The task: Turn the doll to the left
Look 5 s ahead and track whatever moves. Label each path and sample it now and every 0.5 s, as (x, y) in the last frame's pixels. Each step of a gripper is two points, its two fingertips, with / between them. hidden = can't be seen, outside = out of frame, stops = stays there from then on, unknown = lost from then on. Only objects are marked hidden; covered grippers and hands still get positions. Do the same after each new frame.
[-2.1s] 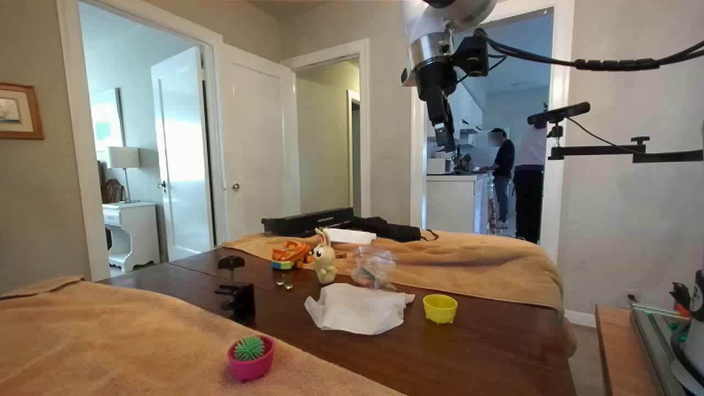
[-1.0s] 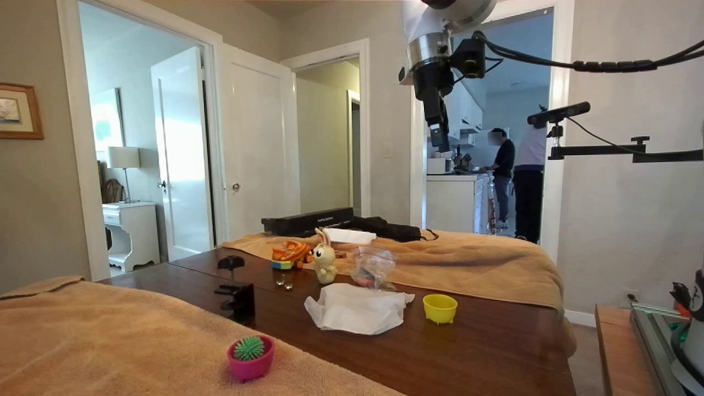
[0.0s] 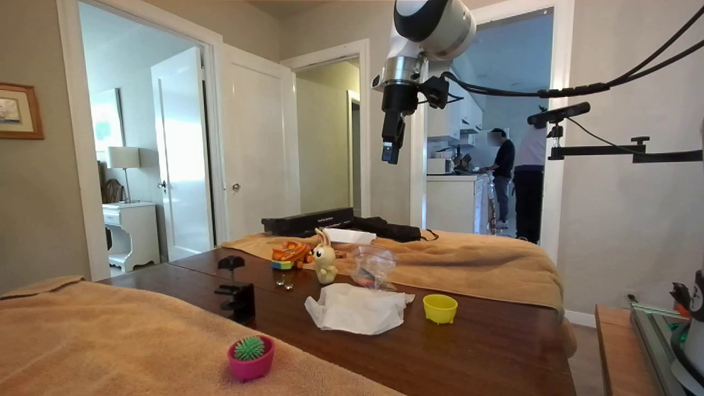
gripper: (393, 164)/(387, 162) (385, 162)/(381, 162) (351, 176)/(347, 179) (331, 193)/(318, 197) (332, 195)/(318, 199) (345, 211)/(323, 216) (338, 219)/(309, 221) (345, 230)/(314, 233) (341, 230)/(308, 230) (341, 230)/(308, 231) (347, 236)/(314, 235)

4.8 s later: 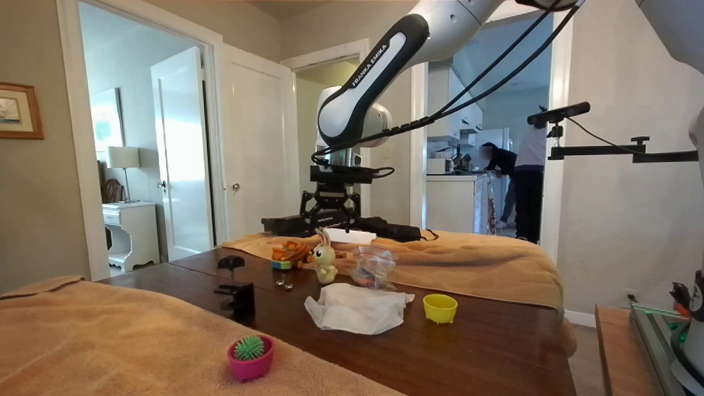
gripper: (346, 232)/(313, 232) (345, 241)/(311, 241) (343, 246)/(308, 245) (344, 250)/(310, 249) (344, 253)/(310, 252) (338, 260)/(317, 259) (331, 261)/(316, 260) (326, 264)/(314, 265) (329, 262)/(320, 265) (326, 261)/(320, 264) (332, 267)/(331, 269)

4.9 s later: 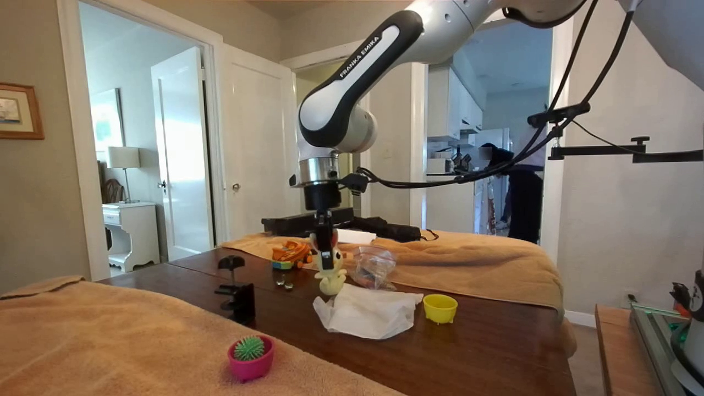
gripper: (330, 266)/(329, 269) (339, 268)/(341, 269) (335, 258)/(339, 260) (327, 256)/(330, 259) (328, 260)/(332, 263) (329, 264)/(332, 267) (328, 264)/(331, 268) (324, 258)/(332, 267) (322, 254)/(330, 265) (310, 228)/(307, 238) (318, 185)/(302, 195)

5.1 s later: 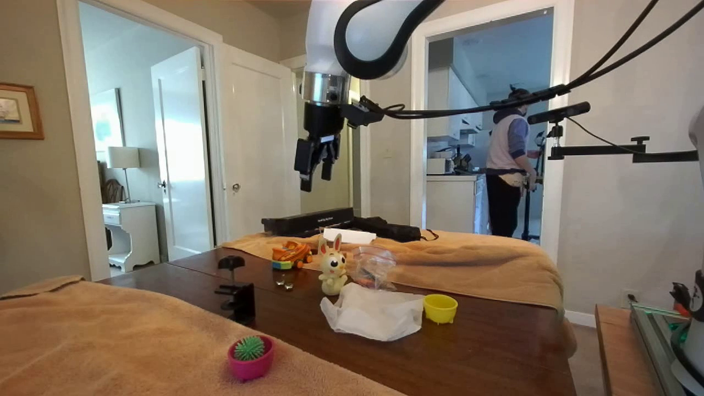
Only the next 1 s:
gripper: (325, 180)/(306, 190) (368, 181)/(342, 194) (370, 190)/(337, 196)

